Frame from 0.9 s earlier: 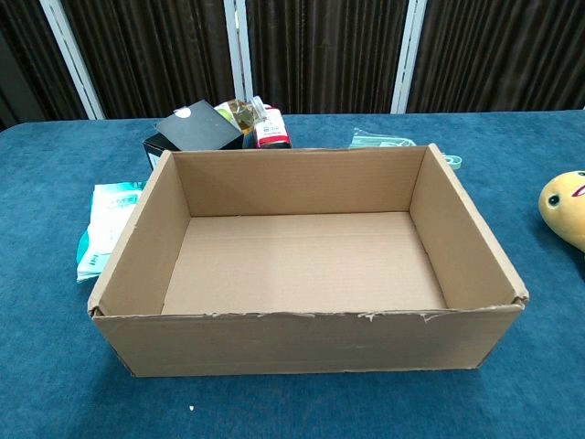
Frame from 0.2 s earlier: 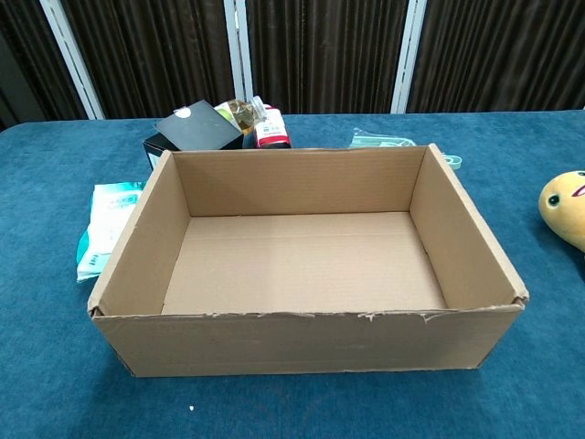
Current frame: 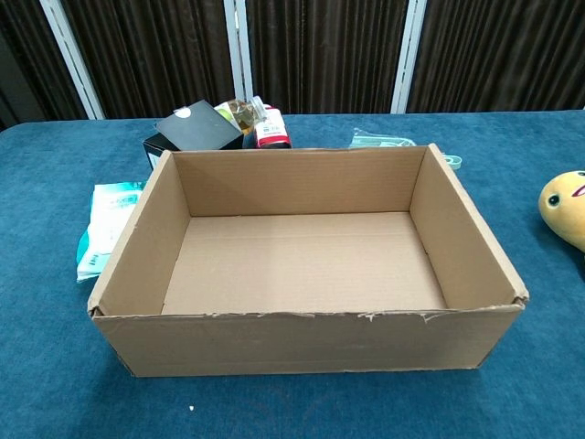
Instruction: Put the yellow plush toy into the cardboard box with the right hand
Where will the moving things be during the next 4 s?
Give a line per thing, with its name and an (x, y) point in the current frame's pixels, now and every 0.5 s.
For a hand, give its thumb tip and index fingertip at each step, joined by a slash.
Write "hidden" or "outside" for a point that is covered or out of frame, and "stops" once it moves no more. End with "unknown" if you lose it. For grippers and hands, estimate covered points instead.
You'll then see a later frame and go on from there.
yellow plush toy: (574, 215) (574, 215) (580, 212) (574, 201) (574, 146) (554, 71) (360, 166) (283, 226) (283, 222)
right robot hand: outside outside outside outside outside outside (436, 172)/(363, 102) (419, 226)/(331, 113) (534, 165)/(456, 44)

